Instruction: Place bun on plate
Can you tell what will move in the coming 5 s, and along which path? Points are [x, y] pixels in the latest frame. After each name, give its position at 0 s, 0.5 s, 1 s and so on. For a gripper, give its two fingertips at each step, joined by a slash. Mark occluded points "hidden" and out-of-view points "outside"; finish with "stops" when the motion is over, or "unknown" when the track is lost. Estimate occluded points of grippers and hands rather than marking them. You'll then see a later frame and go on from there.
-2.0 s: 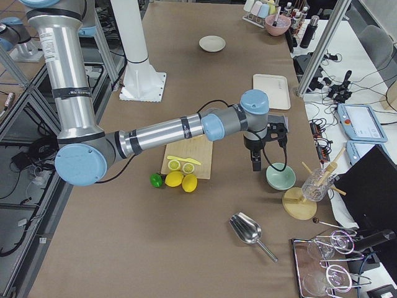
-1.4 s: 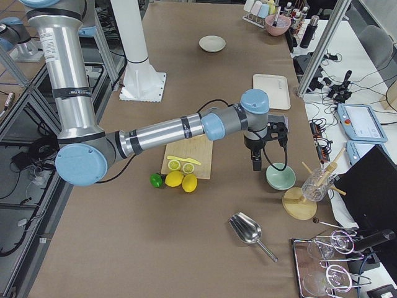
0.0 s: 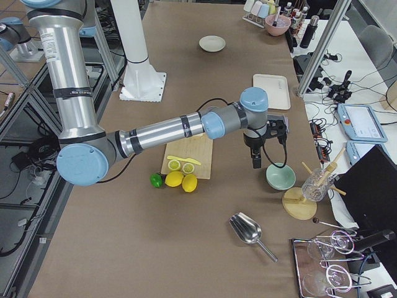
round cream plate: [212, 43] [212, 43] [212, 43] [212, 43] [212, 43] [212, 43] [212, 43] [215, 43] [220, 43] [223, 46] [223, 56]
robot's left gripper: outside outside [245, 12]/[242, 16] [233, 28]/[228, 32] [228, 33]/[222, 36] [224, 37]/[218, 40] [223, 40]/[218, 42] [221, 41]/[220, 41] [224, 39]/[223, 39] [231, 38]/[231, 39] [232, 49]/[232, 49]
robot's right gripper: [254, 149]/[256, 167] [255, 147]/[257, 165] [248, 146]/[251, 165] [246, 147]/[248, 166] [247, 147]/[249, 166] [247, 146]/[249, 165] [248, 145]/[250, 164] [248, 145]/[250, 164] [247, 144]/[250, 163] [245, 144]/[248, 162] [245, 141]/[248, 159]

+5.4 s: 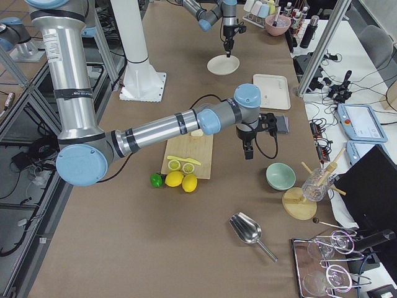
round cream plate: [223, 65] [215, 77] [213, 80] [213, 82] stops
small pale bun: [197, 132] [197, 132] [197, 132] [197, 132] [197, 132] [197, 132] [197, 132] [197, 132] [197, 132] [200, 130] [205, 123]
robot's left gripper: [228, 58]/[228, 58] [220, 68]/[219, 68] [217, 72]/[216, 73] [229, 56]/[225, 59] [238, 42]/[235, 45] [245, 32]/[243, 35] [247, 22]/[244, 24] [247, 21]/[244, 24] [245, 20]/[242, 23] [243, 20]/[240, 23] [242, 21]/[239, 24]
robot's right gripper: [245, 140]/[248, 158] [243, 139]/[247, 157] [243, 139]/[246, 157] [242, 138]/[246, 156] [236, 127]/[238, 144] [228, 121]/[228, 137] [216, 122]/[215, 136] [203, 123]/[203, 136] [197, 126]/[197, 136] [198, 125]/[198, 132] [207, 124]/[207, 125]

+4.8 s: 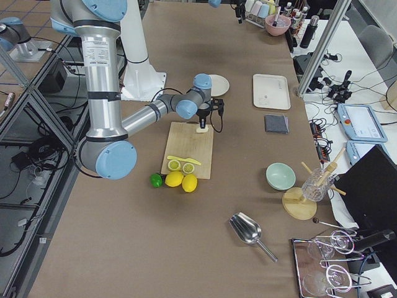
small pale bun: [202, 129] [210, 112] [217, 95] [221, 84] [221, 83] [222, 85] [222, 86] [222, 86] hidden hidden hidden
robot's left gripper: [243, 21]/[239, 24] [242, 22]/[239, 25] [242, 25]/[238, 28] [243, 26]/[239, 29] [245, 27]/[241, 31] [245, 27]/[241, 31] [245, 28]/[241, 31] [246, 28]/[242, 31] [246, 27]/[242, 30] [251, 17]/[248, 21] [257, 0]/[256, 5]
robot's right gripper: [203, 126]/[203, 128] [214, 114]/[214, 116] [221, 92]/[221, 93] [221, 80]/[222, 81] [220, 79]/[220, 80] [215, 77]/[215, 78] [213, 77]/[214, 80] [212, 72]/[215, 83] [221, 73]/[223, 85] [239, 83]/[241, 96] [256, 103]/[260, 117]

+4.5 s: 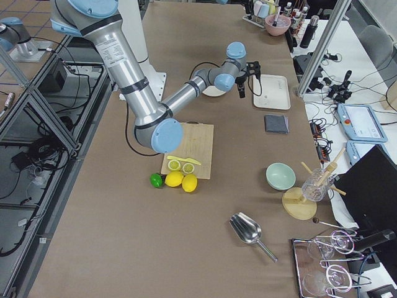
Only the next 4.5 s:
robot's left gripper: [252, 15]/[249, 19] outside/[256, 4] outside outside outside outside outside outside outside outside
robot's right gripper: [241, 84]/[243, 98] [257, 105]/[261, 120] [266, 127]/[268, 143] [261, 151]/[263, 169] [255, 163]/[257, 182] [254, 165]/[255, 184] [256, 163]/[257, 183] [261, 159]/[262, 178] stops

